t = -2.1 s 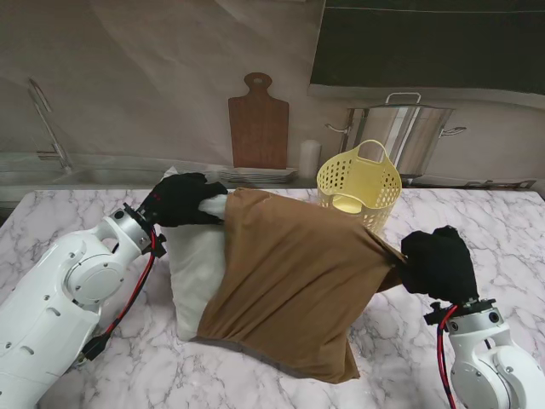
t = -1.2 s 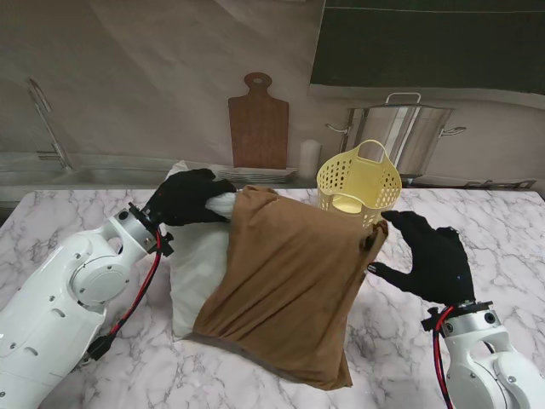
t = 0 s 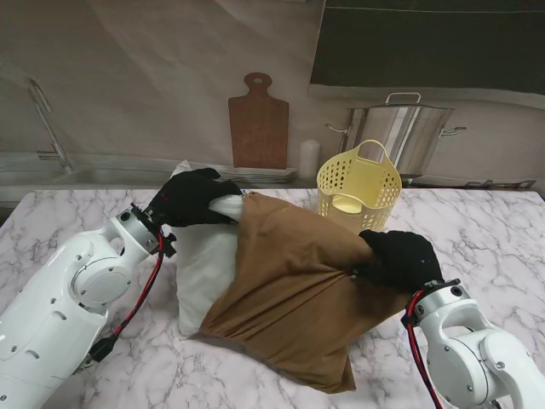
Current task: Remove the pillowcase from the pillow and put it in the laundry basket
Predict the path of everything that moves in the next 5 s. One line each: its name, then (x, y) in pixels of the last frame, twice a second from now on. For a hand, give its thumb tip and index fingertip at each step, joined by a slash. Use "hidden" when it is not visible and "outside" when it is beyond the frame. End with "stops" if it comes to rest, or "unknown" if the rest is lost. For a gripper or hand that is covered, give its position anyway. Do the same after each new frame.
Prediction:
brown pillowcase: (300, 288) (301, 288) (300, 289) (304, 289) (313, 292) (324, 300) (338, 310) (361, 323) (360, 331) (358, 339) (354, 341)
white pillow: (264, 266) (264, 266) (262, 267) (265, 269) (265, 272) (261, 278) (255, 284) (240, 275) (232, 273) (225, 271) (224, 270)
left robot hand: (236, 222)/(241, 193) (234, 223)/(240, 193) (234, 222)/(239, 193) (230, 222)/(235, 195) (225, 222)/(229, 195) (216, 228)/(218, 200) (205, 238)/(205, 210) (189, 242)/(189, 215) (185, 230)/(184, 206) (181, 217)/(180, 195) (195, 219)/(196, 195)
right robot hand: (353, 273)/(361, 235) (358, 274)/(361, 238) (363, 279)/(363, 239) (372, 270)/(378, 243) (386, 277)/(394, 253) (405, 295)/(414, 272) (423, 306)/(432, 284) (450, 310)/(459, 289) (403, 293)/(406, 271) (353, 275)/(349, 253) (342, 288)/(344, 261)

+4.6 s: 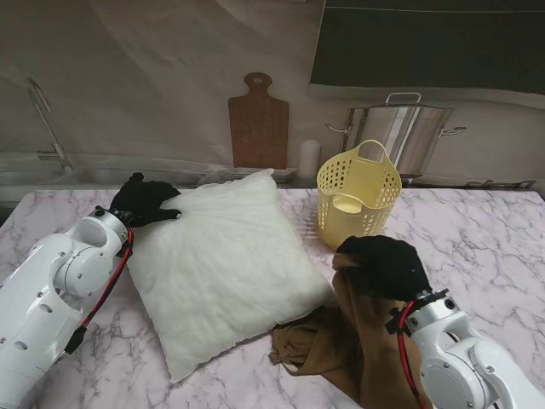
brown pillowcase: (358, 341) (353, 341) (349, 341) (344, 340) (342, 336) (345, 332) (374, 302) (396, 242) (390, 200) (384, 158) (374, 147)
left robot hand: (180, 215)/(180, 193) (200, 221)/(201, 195) (220, 227)/(221, 197) (223, 234)/(222, 205) (223, 238)/(222, 209) (224, 240)/(222, 212) stops
right robot hand: (343, 271)/(338, 250) (341, 294)/(345, 264) (339, 317)/(351, 278) (314, 346)/(323, 290) (313, 350)/(318, 304) (330, 337)/(328, 307) (360, 294)/(356, 267) (379, 231)/(375, 204) (378, 190)/(377, 159) (377, 150)/(378, 114) (368, 137)/(370, 103)

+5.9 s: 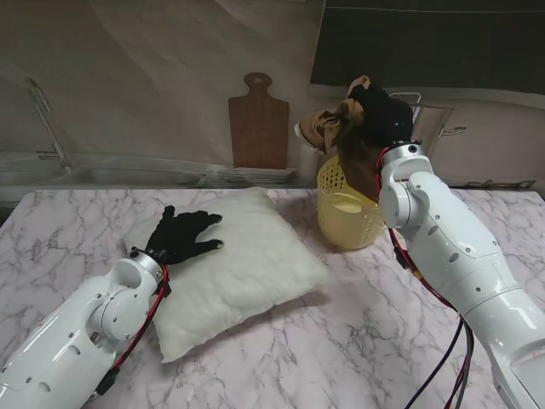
brown pillowcase: (353, 138) (356, 156) (353, 166) (356, 170) (358, 174) (357, 177) (357, 179) stops
right robot hand: (351, 124)/(353, 92) (355, 143)/(349, 114) (347, 149)/(344, 120) (362, 154)/(354, 126) (364, 165)/(366, 133) (352, 164)/(359, 131) (341, 165)/(346, 132) (331, 166)/(334, 134) (337, 164)/(330, 131) (361, 176)/(346, 141) (363, 166)/(343, 143)

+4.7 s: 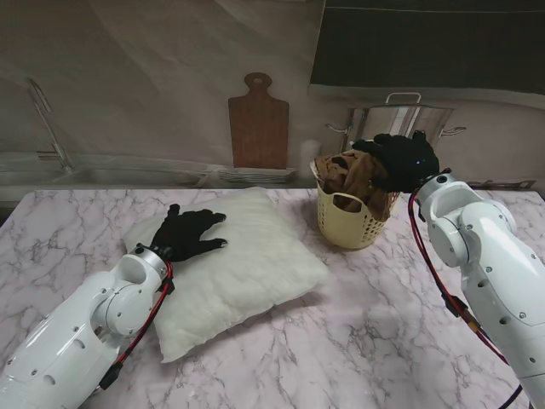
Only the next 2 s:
left robot hand: (227, 244)/(225, 216) (226, 243)/(224, 216) (224, 242)/(223, 215) (228, 235)/(225, 210) (232, 225)/(229, 203)
right robot hand: (371, 181)/(353, 145) (352, 155)/(337, 141) (345, 158)/(344, 133) (335, 189)/(339, 158) (320, 225)/(327, 194)

